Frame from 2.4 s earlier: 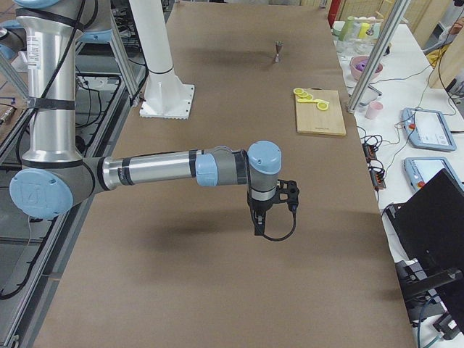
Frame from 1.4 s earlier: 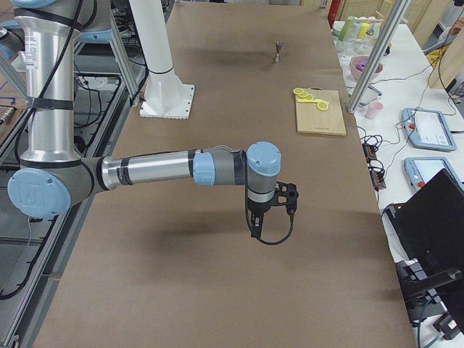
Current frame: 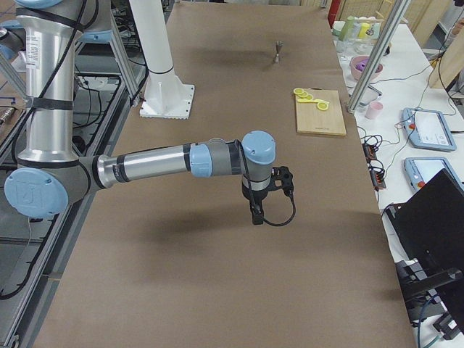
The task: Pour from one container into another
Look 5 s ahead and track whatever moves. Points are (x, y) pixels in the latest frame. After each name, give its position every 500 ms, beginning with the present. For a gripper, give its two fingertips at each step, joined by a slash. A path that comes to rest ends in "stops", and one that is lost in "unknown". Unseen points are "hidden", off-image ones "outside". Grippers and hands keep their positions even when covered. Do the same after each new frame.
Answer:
robot's left gripper: outside/(255, 1) outside outside outside/(261, 4) (257, 7)/(257, 11) (250, 26)/(248, 29) (246, 38)/(243, 43) (244, 46)/(239, 53) (247, 46)/(243, 53) (259, 47)/(256, 55) (268, 49)/(266, 57)
robot's right gripper: (250, 197)/(257, 221) (245, 193)/(259, 214) (241, 189)/(257, 208) (239, 182)/(258, 199) (240, 189)/(259, 206) (251, 196)/(271, 212) (260, 191)/(281, 205) (255, 182)/(277, 194) (258, 170)/(278, 184) (262, 160)/(280, 178) (266, 146)/(280, 167)

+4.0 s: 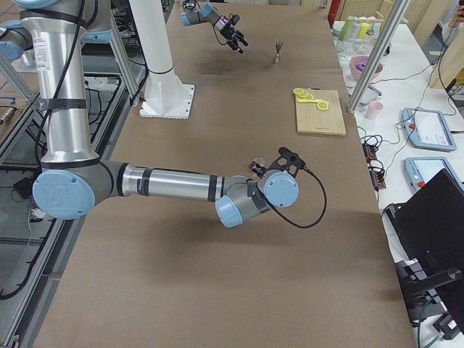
robot's left gripper: (247, 46)/(243, 53) (259, 47)/(256, 55) (268, 49)/(266, 57) (270, 46)/(269, 55) (272, 46)/(272, 55) (275, 47)/(276, 56) (277, 47)/(278, 57) stops
robot's right gripper: (258, 170)/(279, 184) (263, 160)/(280, 178) (266, 146)/(280, 167) (264, 144)/(275, 166) (263, 161)/(273, 183) (262, 158)/(273, 177) (258, 150)/(266, 169) (255, 147)/(259, 166) (253, 155)/(256, 174) (254, 163)/(258, 181) (256, 158)/(263, 176)

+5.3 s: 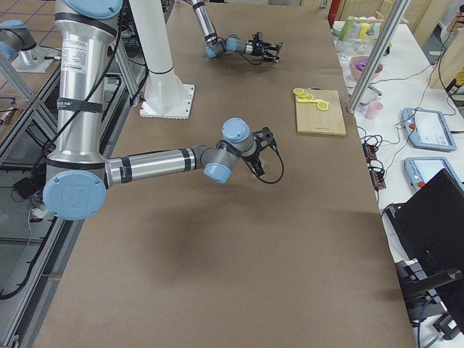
robot's right gripper: (252, 153)/(261, 170) (241, 154)/(253, 170) (241, 161)/(256, 173) (248, 162)/(264, 173) (252, 160)/(268, 171) stops

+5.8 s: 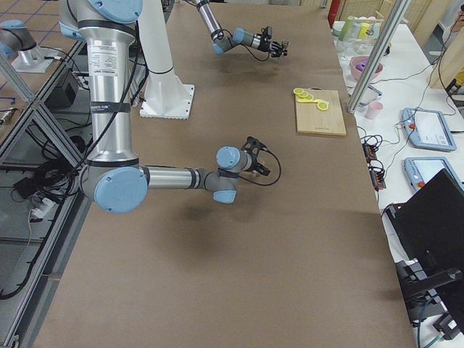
metal jigger: (283, 50) (280, 55) (276, 60) (268, 62) (260, 65) (255, 68) (251, 71) (249, 73) (247, 74) stops
robot's left gripper: (287, 52)/(287, 54) (287, 57)/(286, 59) (281, 63)/(279, 65) (274, 64)/(272, 66) (261, 71)/(258, 72) (258, 74)/(255, 76) (256, 78)/(253, 79) (252, 79)/(248, 80) stops

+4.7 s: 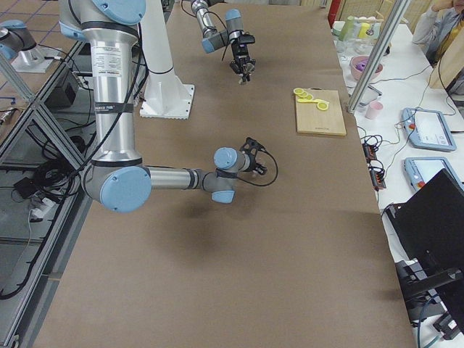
small clear glass cup: (258, 166) (258, 166) (258, 164) (257, 161) (259, 154) (262, 146) (265, 139) (267, 140) (268, 141) (270, 137) hidden
robot's right gripper: (256, 163)/(266, 169) (257, 163)/(265, 169) (257, 162)/(265, 168) (257, 160)/(265, 165) (255, 156)/(263, 161) (255, 148)/(265, 152) (261, 136)/(271, 139) (263, 136)/(273, 140) (262, 137)/(273, 141) (263, 135)/(273, 139) (263, 125)/(273, 129)

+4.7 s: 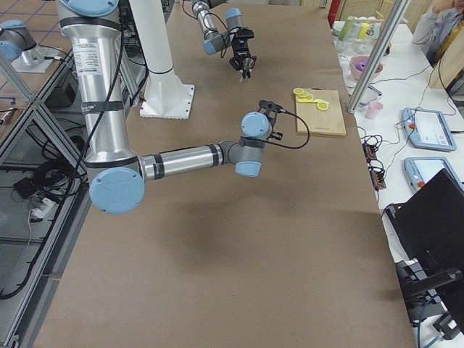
small clear glass cup: (271, 136) hidden hidden hidden hidden hidden hidden (255, 73) stops
robot's right gripper: (263, 132)/(274, 135) (262, 122)/(273, 125) (267, 102)/(278, 105) (271, 91)/(282, 92) (267, 80)/(278, 81) (261, 73)/(272, 73) (256, 72)/(266, 71) (250, 74)/(260, 73) stops

